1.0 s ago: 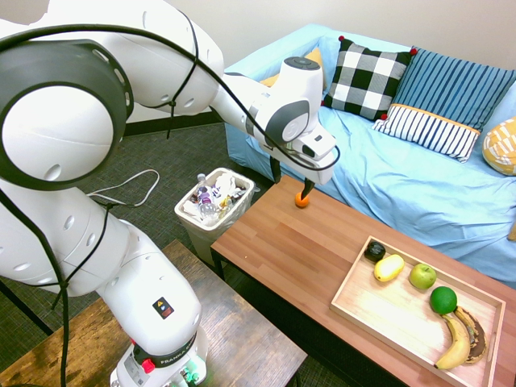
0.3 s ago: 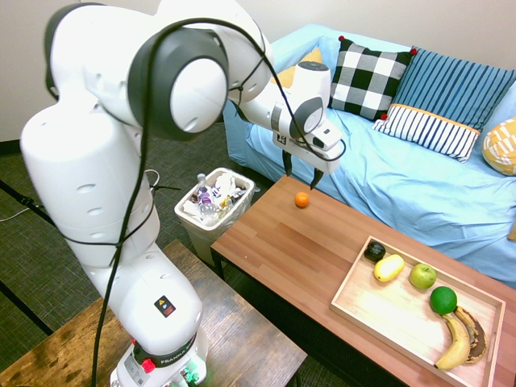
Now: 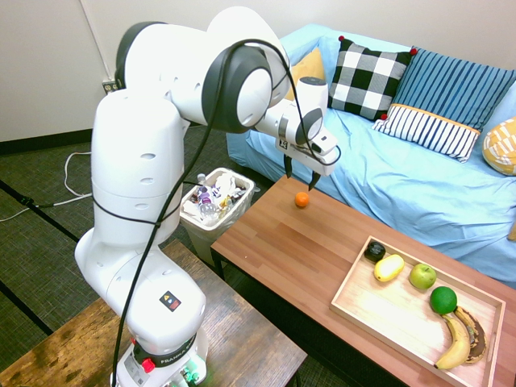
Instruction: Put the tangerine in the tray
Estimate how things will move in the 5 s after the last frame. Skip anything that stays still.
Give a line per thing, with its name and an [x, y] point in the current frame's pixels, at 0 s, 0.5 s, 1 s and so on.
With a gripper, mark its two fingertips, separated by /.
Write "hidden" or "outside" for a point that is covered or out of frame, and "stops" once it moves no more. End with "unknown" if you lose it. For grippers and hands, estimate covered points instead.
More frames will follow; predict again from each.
orange tangerine: [302, 199] [302, 199] [302, 199] [302, 199] [302, 199] [326, 218] [362, 254] [398, 290] [389, 301] [386, 300] [389, 296]
gripper: [311, 188]/[292, 176] [311, 196]/[294, 185] [310, 203]/[294, 193] [309, 206]/[294, 196] [308, 202]/[299, 195] [343, 190]/[334, 184] [408, 240]/[398, 230] [409, 297]/[400, 285] [393, 307]/[385, 295] [391, 306]/[383, 294] [394, 302]/[386, 290]

